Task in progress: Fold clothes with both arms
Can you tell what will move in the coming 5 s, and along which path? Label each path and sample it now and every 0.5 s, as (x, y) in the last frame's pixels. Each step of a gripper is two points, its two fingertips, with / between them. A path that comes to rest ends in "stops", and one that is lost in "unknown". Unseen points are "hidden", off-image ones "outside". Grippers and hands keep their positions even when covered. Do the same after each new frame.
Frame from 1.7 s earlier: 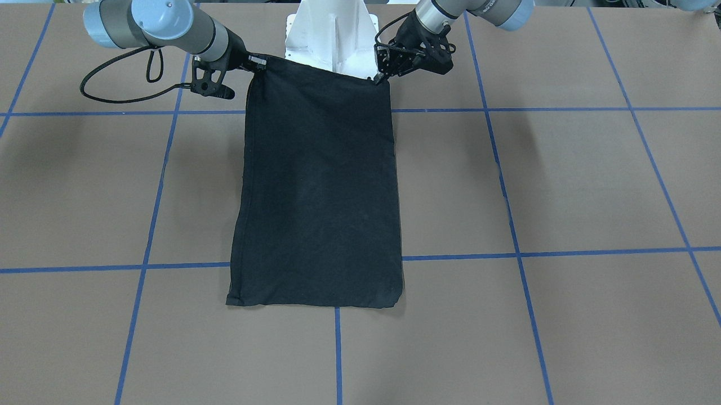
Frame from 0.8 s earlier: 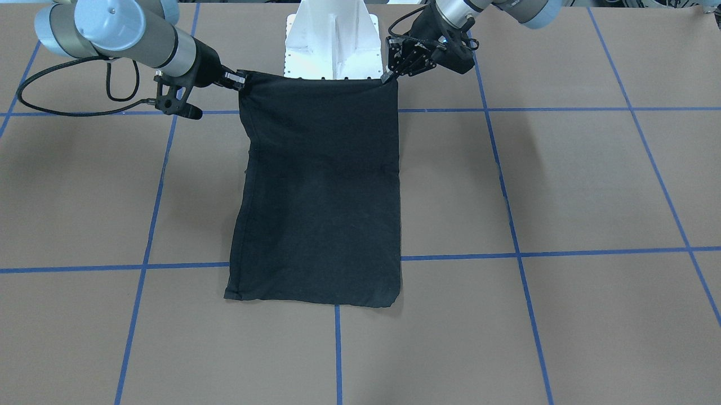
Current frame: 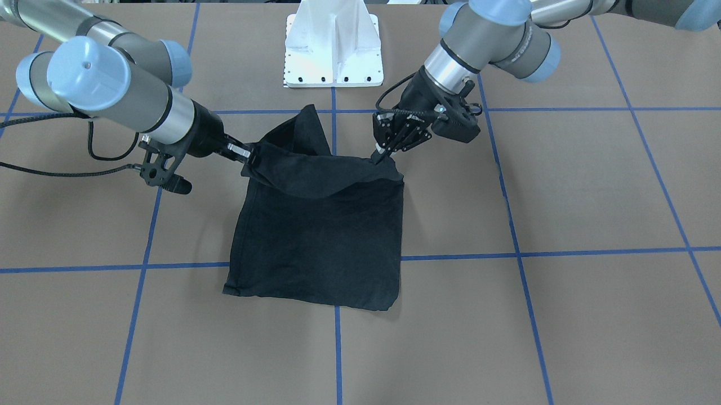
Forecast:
black garment: (317, 223) (318, 233) (318, 241) (316, 245) (315, 250) stops
robot's left gripper: (376, 161)/(375, 161) (383, 215)/(382, 215) (390, 244)/(389, 245) (381, 266)/(379, 266) (386, 278)/(385, 279) (378, 283)/(376, 284) (379, 283)/(353, 292) (411, 293)/(376, 308) (454, 283)/(421, 295) (517, 244)/(482, 249) (536, 234)/(503, 240)
robot's right gripper: (257, 161)/(256, 161) (256, 211)/(255, 211) (243, 236)/(242, 236) (238, 244)/(237, 244) (236, 249)/(235, 249) (237, 251)/(235, 251) (230, 265)/(217, 256) (243, 267)/(209, 248) (311, 227)/(271, 219) (369, 188)/(325, 188) (367, 169)/(330, 174)

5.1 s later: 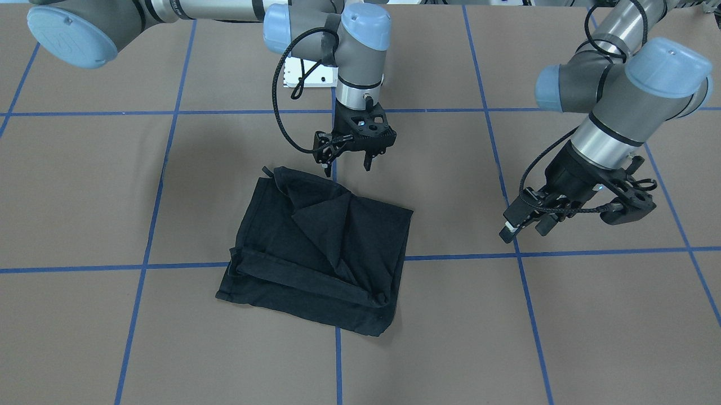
black garment: (317, 251) (317, 251) (317, 251) (317, 251) (317, 251) (317, 251) (317, 251) (316, 254) (313, 266) (309, 269) (305, 270)
robot's left gripper: (538, 234)/(504, 239) (543, 232)/(510, 239) (545, 232)/(513, 239) (545, 232)/(512, 239) (544, 232)/(512, 239) (542, 232)/(510, 238) (540, 231)/(507, 238) (535, 231)/(503, 237) (529, 231)/(496, 237) (526, 231)/(493, 237) (516, 235)/(482, 241)
robot's right gripper: (365, 169)/(329, 175) (354, 185)/(326, 190) (356, 189)/(330, 195) (353, 190)/(333, 195) (352, 192)/(340, 194) (347, 193)/(347, 193) (342, 200)/(342, 200) (296, 234)/(296, 234) (233, 289)/(233, 289) (216, 304)/(216, 304) (234, 300)/(202, 310)

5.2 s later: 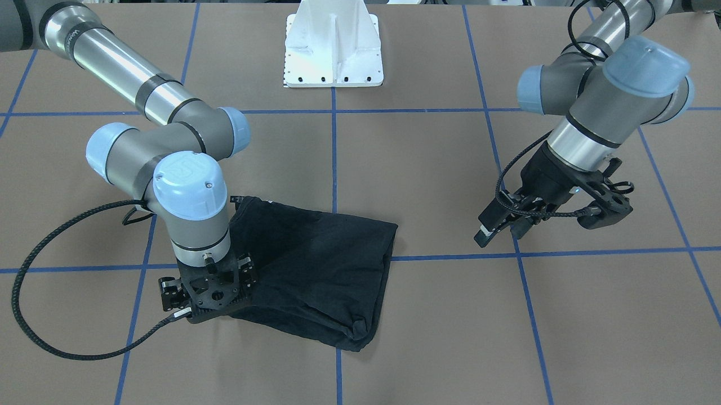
robot's left gripper: (513, 237)/(480, 243) (509, 236)/(476, 242) (506, 236)/(472, 242) (506, 236)/(472, 241) (527, 226)/(491, 226) (622, 237)/(576, 231) outside/(673, 226) outside outside outside outside
robot's right gripper: (238, 295)/(190, 311) (234, 286)/(187, 302) (215, 283)/(169, 298) (175, 296)/(124, 313) (86, 298)/(25, 315) outside outside outside outside outside outside

